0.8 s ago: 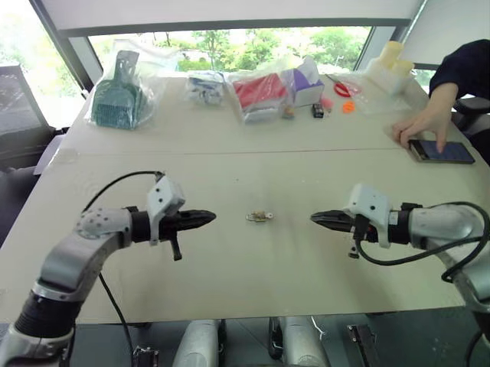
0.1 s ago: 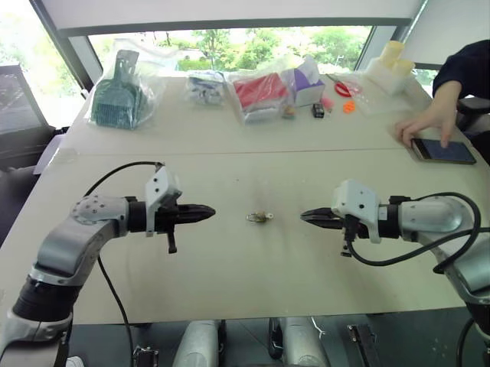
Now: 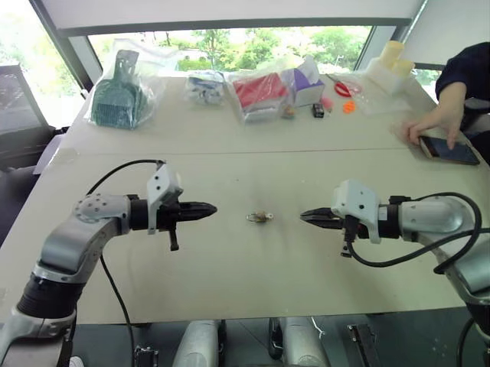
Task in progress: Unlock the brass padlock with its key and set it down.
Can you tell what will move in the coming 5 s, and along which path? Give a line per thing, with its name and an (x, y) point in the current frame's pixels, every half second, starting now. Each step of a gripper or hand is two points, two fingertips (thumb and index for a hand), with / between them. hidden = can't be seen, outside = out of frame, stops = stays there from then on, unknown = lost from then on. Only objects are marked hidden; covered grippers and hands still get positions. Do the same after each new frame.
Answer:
brass padlock: (257, 217) (257, 217) (260, 218) (262, 218) (264, 210) (264, 201) (262, 199) (258, 198) (257, 196) stops
small silver key: (269, 216) (269, 216) (272, 217) (273, 217) (276, 209) (277, 201) (274, 199) (271, 197) hidden hidden hidden
black smartphone: (449, 151) (466, 130) (473, 133) (475, 135) (474, 133) (475, 132) (476, 130) (476, 130) (474, 130) (472, 129) (469, 127)
left gripper: (217, 208)/(217, 210) (227, 214)/(227, 216) (247, 205)/(251, 224) (264, 205)/(268, 225) (270, 203)/(273, 214) (271, 195)/(273, 207) (268, 193)/(270, 206) (265, 190)/(267, 203) (264, 189)/(266, 202) stops
right gripper: (300, 216)/(300, 218) (302, 214)/(302, 216) (303, 216)/(303, 218) (304, 216)/(304, 218) (293, 204)/(291, 213) (280, 189)/(276, 208) (275, 189)/(272, 204) (268, 194)/(268, 197) (265, 191)/(265, 194) (262, 188)/(262, 192) (260, 187)/(260, 191)
human hand: (450, 148)/(416, 144) (463, 133)/(443, 125) (471, 129)/(465, 138) (474, 128)/(476, 146) (475, 127)/(474, 145) (478, 125)/(475, 146) (478, 124)/(474, 145) (476, 123)/(474, 144) (473, 122)/(472, 144) (471, 122)/(470, 144) (467, 119)/(465, 141)

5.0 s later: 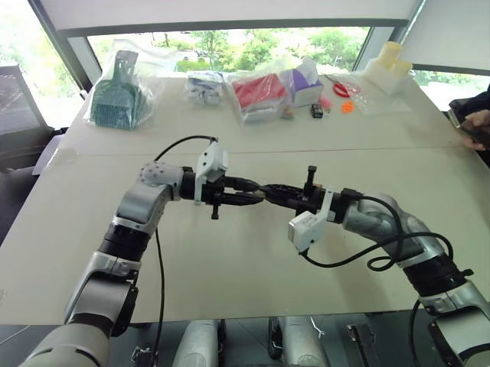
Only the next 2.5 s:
brass padlock: (255, 193) (251, 194) (252, 193) (253, 190) (260, 195) (257, 206)
left gripper: (261, 187)/(263, 200) (254, 173)/(259, 206) (249, 189)/(249, 191) (249, 193)/(249, 195) (228, 213)/(228, 216) (230, 217)/(230, 219)
right gripper: (260, 187)/(260, 191) (257, 187)/(258, 190) (259, 187)/(260, 190) (259, 186)/(260, 190) (265, 192)/(266, 196) (268, 186)/(272, 216)

